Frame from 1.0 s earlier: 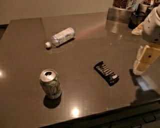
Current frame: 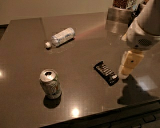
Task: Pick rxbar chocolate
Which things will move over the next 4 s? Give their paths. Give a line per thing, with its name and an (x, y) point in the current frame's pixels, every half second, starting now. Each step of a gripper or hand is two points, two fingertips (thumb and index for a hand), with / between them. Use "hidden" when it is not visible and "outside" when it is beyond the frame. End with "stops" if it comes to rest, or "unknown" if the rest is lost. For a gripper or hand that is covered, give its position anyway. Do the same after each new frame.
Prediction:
black chocolate RXBAR: (106, 73) (106, 73) (106, 73) (106, 73) (106, 73) (106, 71) (106, 69) (106, 65) (107, 55)
robot gripper: (122, 77)/(121, 69) (113, 80)/(114, 68) (107, 82)/(112, 68) (103, 83)/(111, 67) (102, 83)/(110, 67) (104, 77)/(109, 68) (105, 74)/(108, 67) (105, 69)/(108, 63) (107, 59)/(109, 53)
human hand: outside outside outside outside outside outside outside (23, 12)/(21, 14) (70, 6)/(68, 8)

